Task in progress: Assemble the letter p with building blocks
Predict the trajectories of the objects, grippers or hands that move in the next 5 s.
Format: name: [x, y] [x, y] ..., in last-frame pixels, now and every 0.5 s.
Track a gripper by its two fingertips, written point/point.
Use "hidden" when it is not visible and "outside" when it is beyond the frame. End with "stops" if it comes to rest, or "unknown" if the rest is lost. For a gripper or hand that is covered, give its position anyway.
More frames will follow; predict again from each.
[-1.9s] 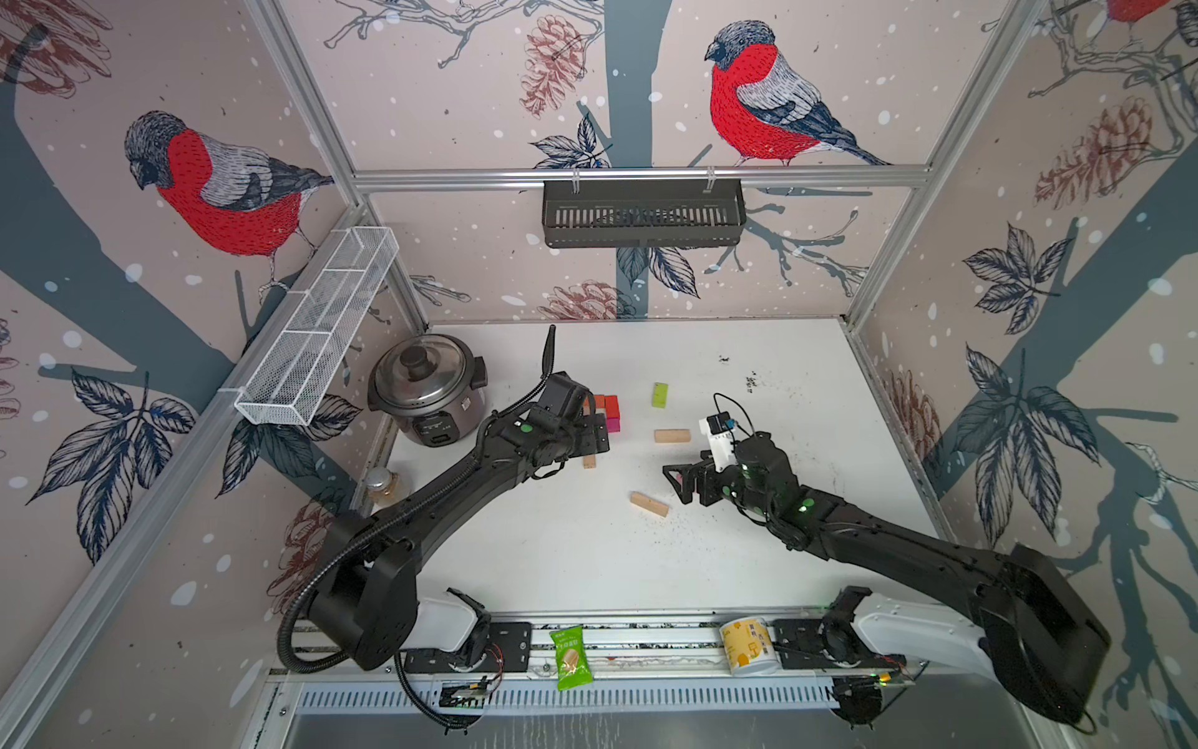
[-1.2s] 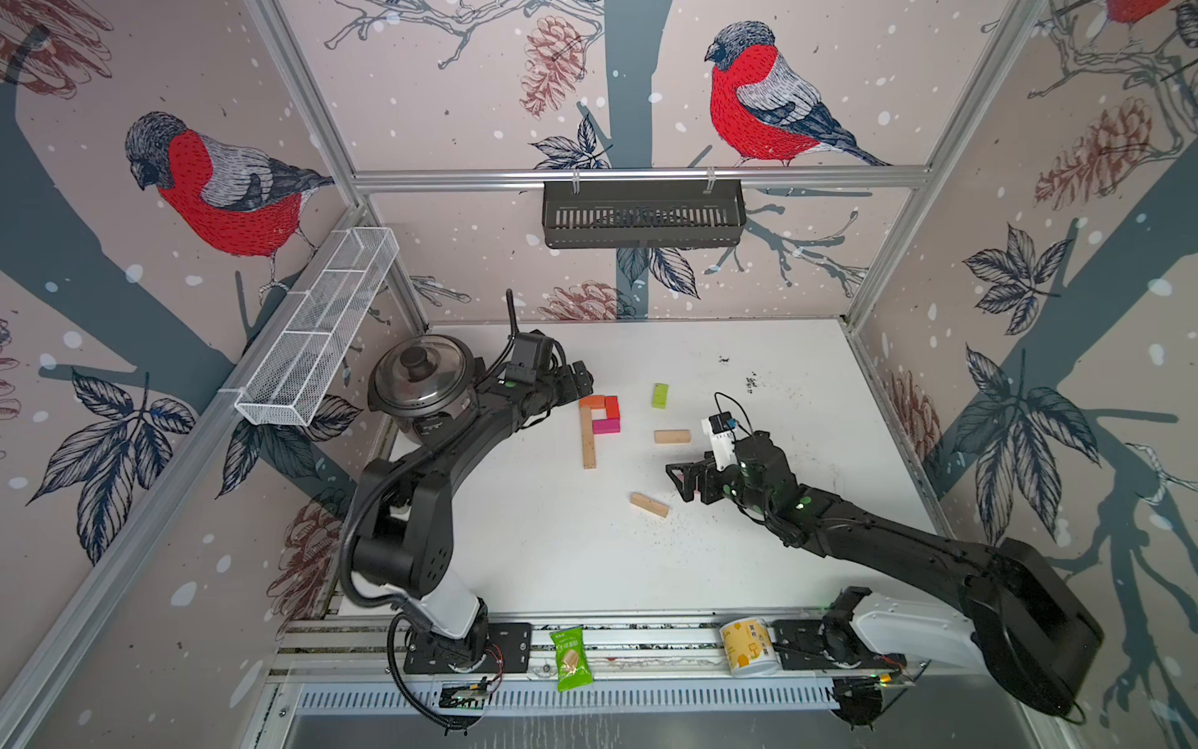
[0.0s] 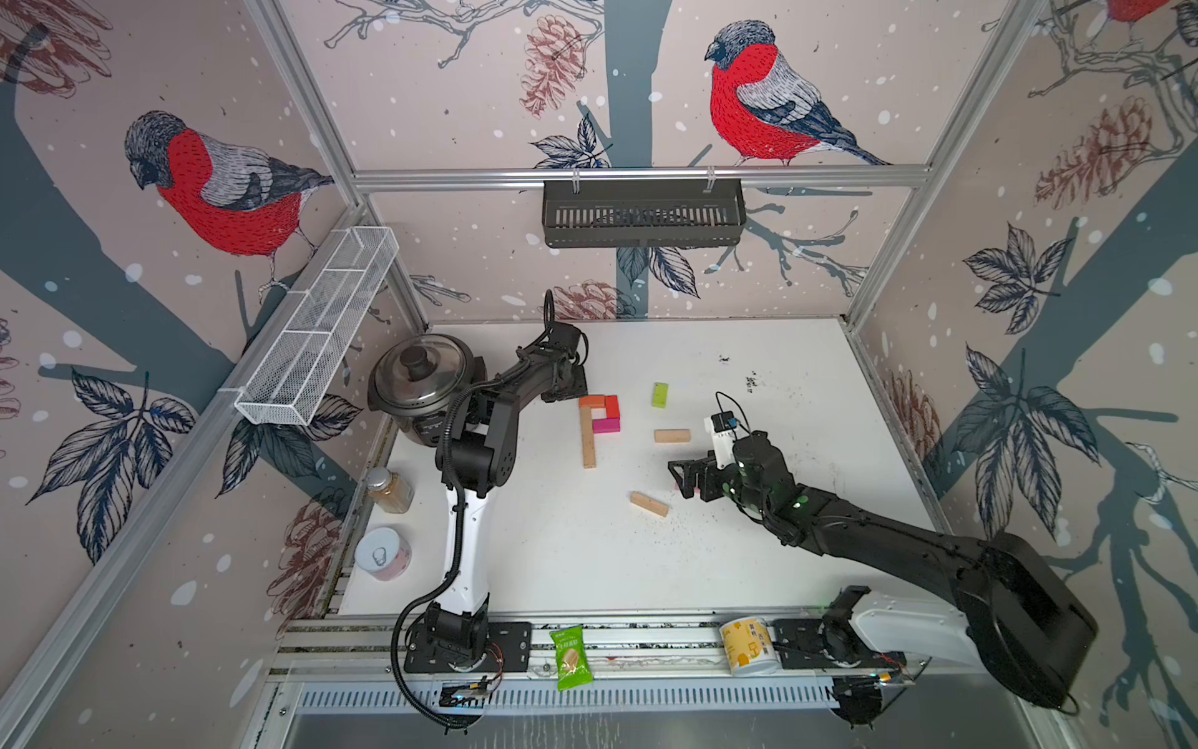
robot's left gripper: [561, 394]/[582, 390] [562, 399]/[584, 395] [562, 394]/[583, 389] [564, 361]/[593, 353] [548, 393]/[590, 388] [550, 426]/[588, 427] [558, 431]/[591, 430] stops
robot's right gripper: [670, 465]/[707, 455] [670, 465]/[707, 455] [668, 464]/[706, 454] [672, 460]/[710, 451] [687, 452]/[725, 447] [686, 439]/[725, 440] [706, 444]/[749, 451] [739, 446]/[779, 468] [737, 438]/[774, 461] stops

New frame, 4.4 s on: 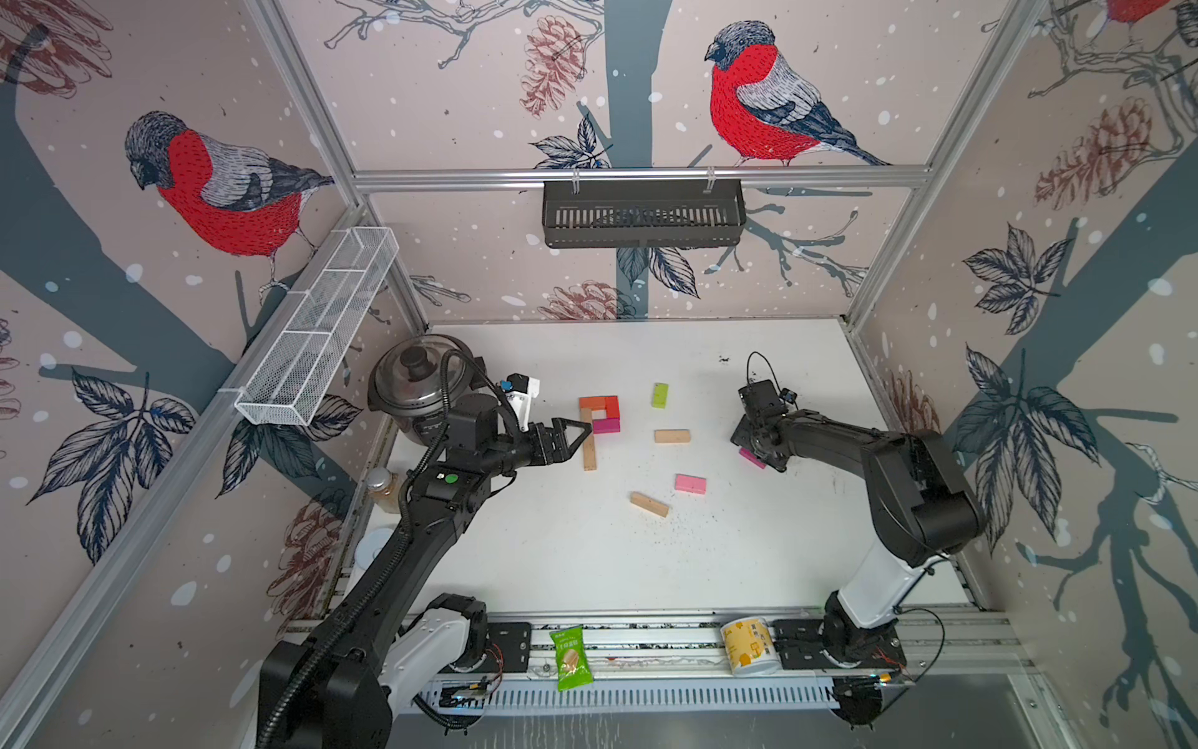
robot's right gripper: [742, 438]/[771, 454] [736, 443]/[768, 460] [730, 450]/[763, 466] [726, 445]/[759, 464] [720, 456]/[753, 478] [725, 441]/[757, 464] [721, 435]/[755, 452] [725, 440]/[756, 452] [727, 443]/[754, 453] [700, 445]/[728, 447] [699, 450]/[727, 451]

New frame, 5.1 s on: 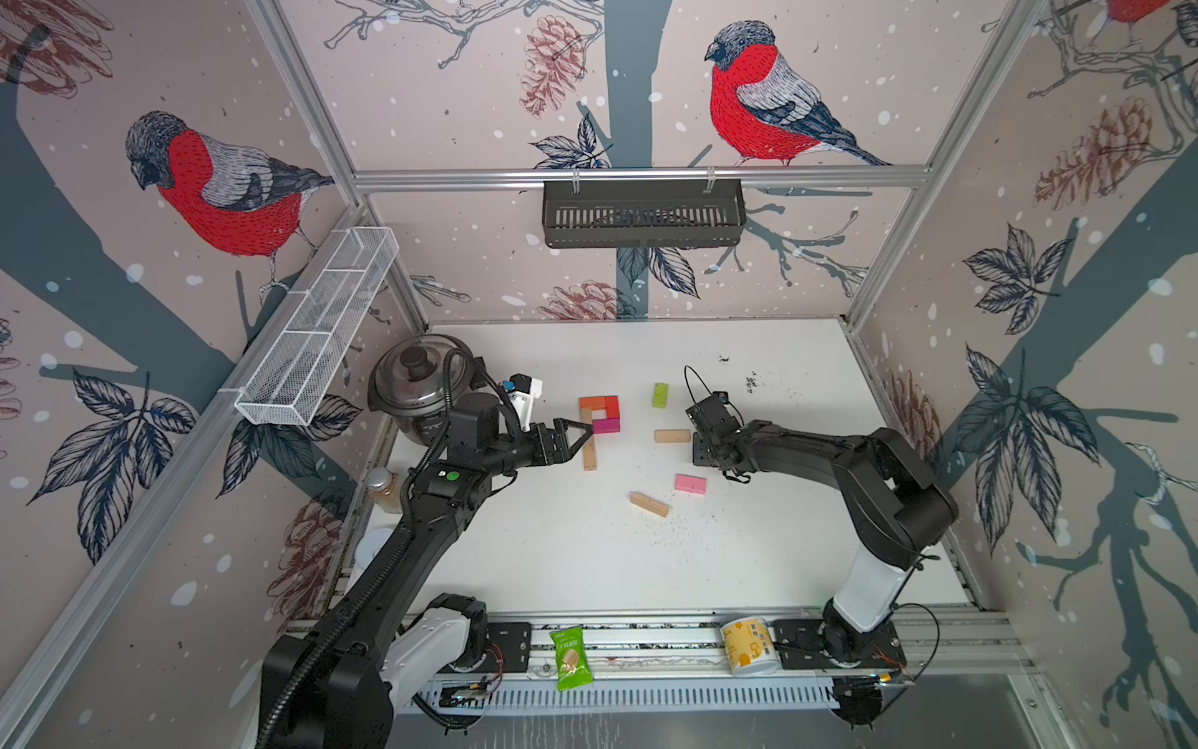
robot's right gripper: [700, 449]/[727, 450] [702, 439]/[728, 440] [700, 435]/[729, 437] [696, 430]/[732, 432] [675, 404]/[718, 406] [645, 393]/[683, 396] [646, 400]/[670, 402] [649, 396]/[667, 398] [650, 401]/[669, 403] [654, 401]/[667, 402] [656, 388]/[669, 388]

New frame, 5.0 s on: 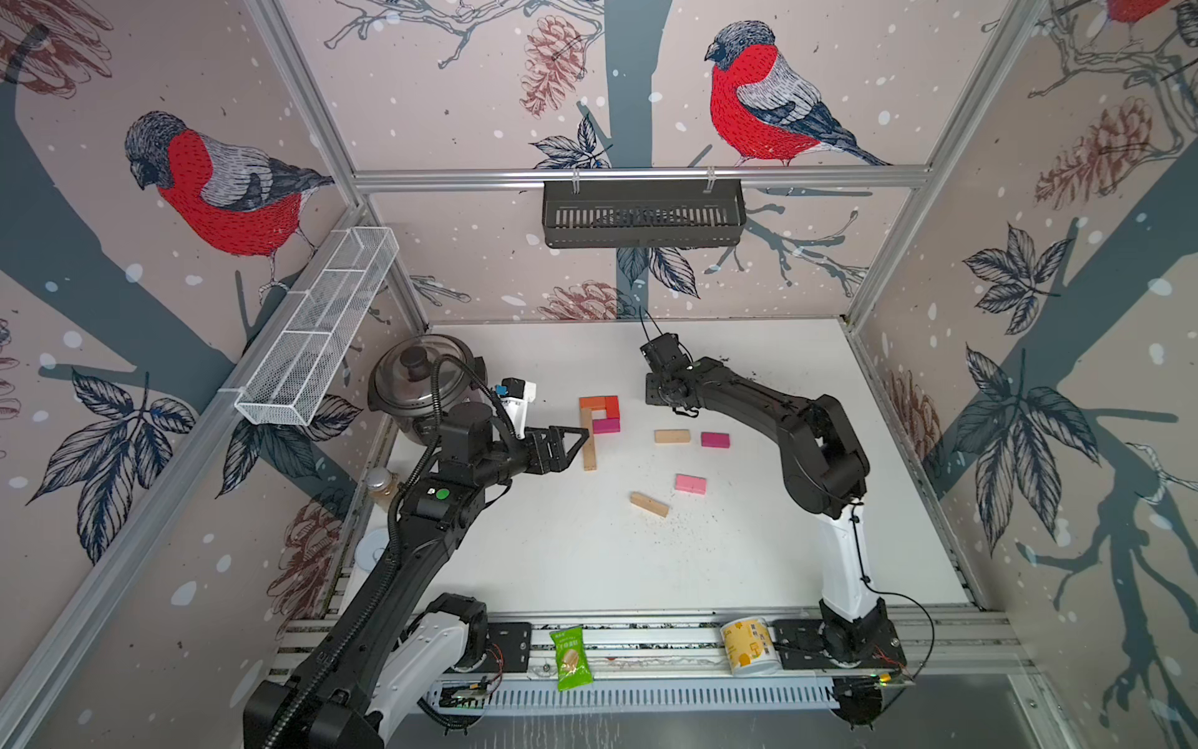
robot's left gripper: [554, 432]/[587, 433] [563, 435]/[595, 437] [592, 451]/[626, 459] [592, 453]/[627, 460] [590, 452]/[625, 459] [589, 451]/[624, 458] [600, 445]/[634, 451] [617, 438]/[652, 445] stops
robot's right gripper: [655, 391]/[669, 391] [706, 405]/[721, 406] [740, 449]/[755, 451] [733, 454]/[747, 455] [729, 453]/[746, 454] [727, 443]/[754, 446] [753, 433]/[763, 437] [748, 431]/[753, 434] [742, 430]/[747, 432] [742, 432]/[749, 435] [745, 440]/[752, 443]

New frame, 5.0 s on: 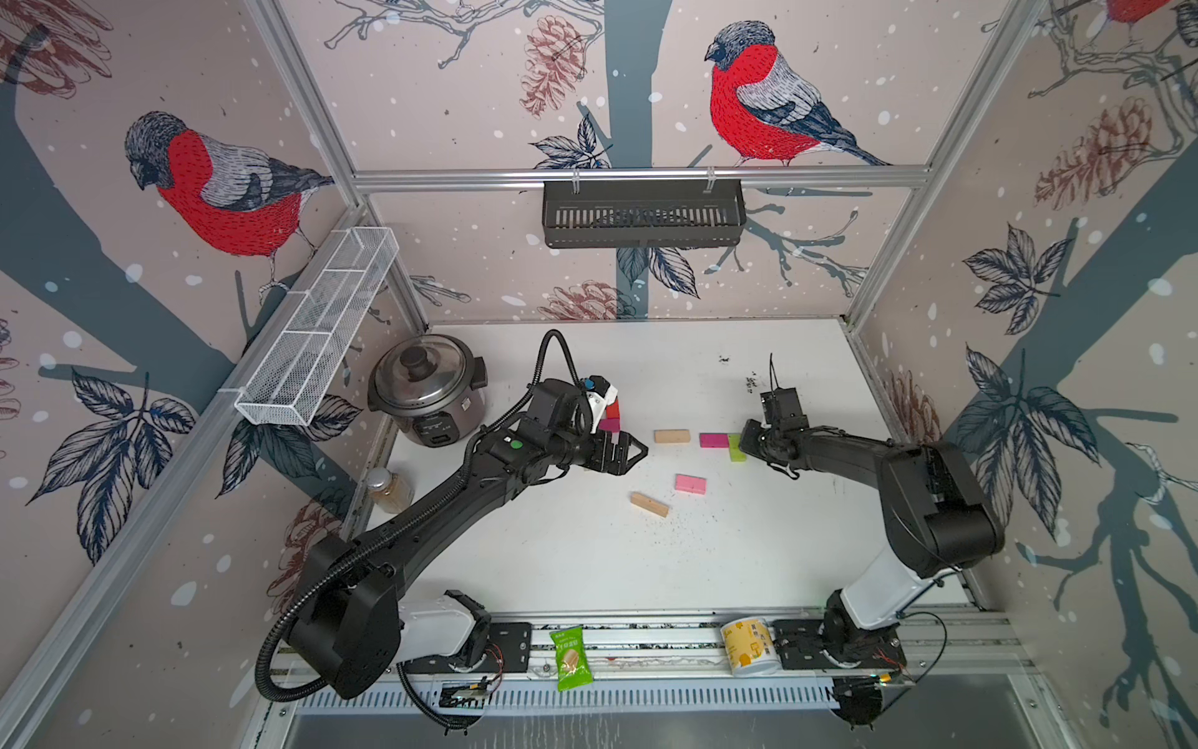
robot's left gripper: [611, 442]/[646, 451] [609, 441]/[645, 450] [607, 442]/[643, 450] [629, 461]/[671, 464] [663, 459]/[703, 448] [664, 440]/[698, 420] [662, 422]/[694, 409] [657, 430]/[683, 428] [664, 431]/[683, 432] stops
robot's right gripper: [745, 441]/[752, 444] [742, 441]/[749, 444] [746, 440]/[754, 444] [748, 431]/[780, 445] [750, 439]/[791, 456] [742, 439]/[783, 455] stops

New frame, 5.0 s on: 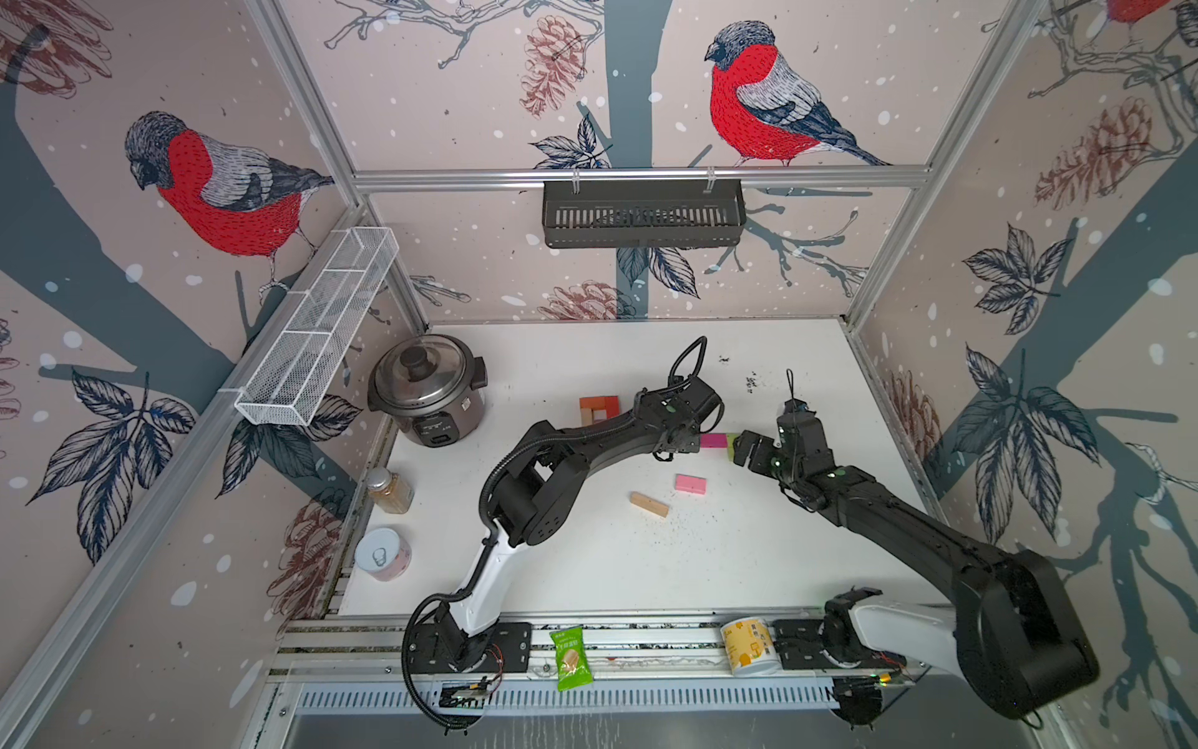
robot's left gripper: [670, 437]/[682, 437] [708, 469]/[721, 470] [709, 489]/[722, 488] [703, 486]/[716, 485] [704, 482]/[716, 482] [702, 478]/[715, 478] [698, 479]/[722, 478] [702, 456]/[735, 453] [593, 427]/[641, 427] [571, 430]/[607, 432] [591, 436]/[619, 438]
robot's right gripper: [735, 441]/[777, 456] [747, 435]/[789, 451] [756, 432]/[798, 450] [754, 434]/[796, 451] [755, 433]/[796, 450] [755, 433]/[797, 450] [755, 433]/[796, 451] [755, 432]/[797, 450] [719, 438]/[761, 448] [714, 462]/[725, 464] [715, 485]/[718, 485]

